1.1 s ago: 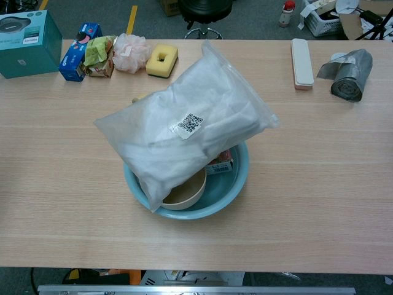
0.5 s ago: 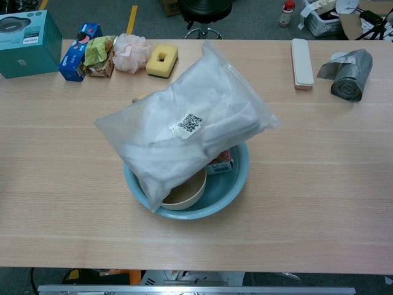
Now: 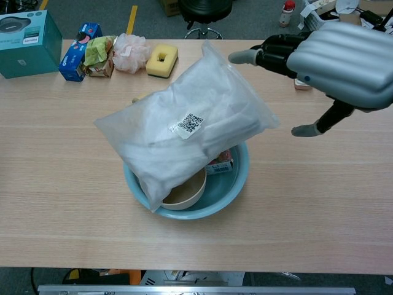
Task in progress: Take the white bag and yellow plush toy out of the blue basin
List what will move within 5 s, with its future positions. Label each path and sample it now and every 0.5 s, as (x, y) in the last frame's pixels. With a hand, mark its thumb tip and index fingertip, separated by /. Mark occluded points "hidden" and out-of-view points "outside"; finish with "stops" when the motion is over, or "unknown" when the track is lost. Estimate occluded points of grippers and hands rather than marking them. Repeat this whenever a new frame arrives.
white plastic bag: (186, 125) (185, 125) (182, 116) (208, 78) (263, 35) (282, 65) (278, 110) stops
yellow plush toy: (178, 127) (178, 127) (179, 120) (179, 114) (179, 114) (179, 114) (179, 114) (179, 114) (178, 112) (180, 95) (200, 79)
blue basin: (186, 163) (186, 163) (183, 158) (180, 152) (180, 152) (180, 152) (180, 152) (180, 152) (181, 150) stops
beige bowl: (176, 183) (175, 183) (170, 175) (167, 169) (168, 169) (168, 169) (168, 169) (168, 169) (170, 167) (170, 164) (170, 163)
pink printed box: (191, 160) (191, 160) (187, 157) (184, 153) (184, 153) (184, 153) (184, 153) (184, 153) (185, 151) (184, 149) (183, 148)
robot hand: (293, 132)/(230, 58) (231, 143)/(160, 90) (211, 134)/(152, 91) (233, 90)/(204, 52) (284, 42)/(274, 3) (290, 60)/(266, 13) (267, 97)/(231, 37) (246, 121)/(197, 62) (226, 132)/(178, 83) (215, 110)/(182, 71) (226, 88)/(202, 54)

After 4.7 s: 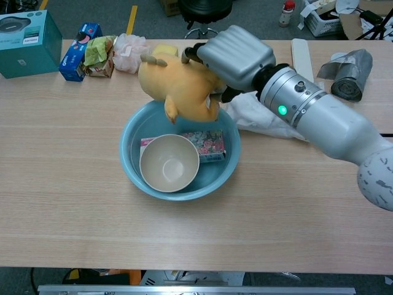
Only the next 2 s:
yellow plush toy: (182, 85) (212, 74) (226, 69) (222, 71) (222, 71)
robot hand: (212, 98)/(184, 60) (236, 82)/(214, 49) (257, 79)/(233, 35) (266, 87)/(235, 25) outside

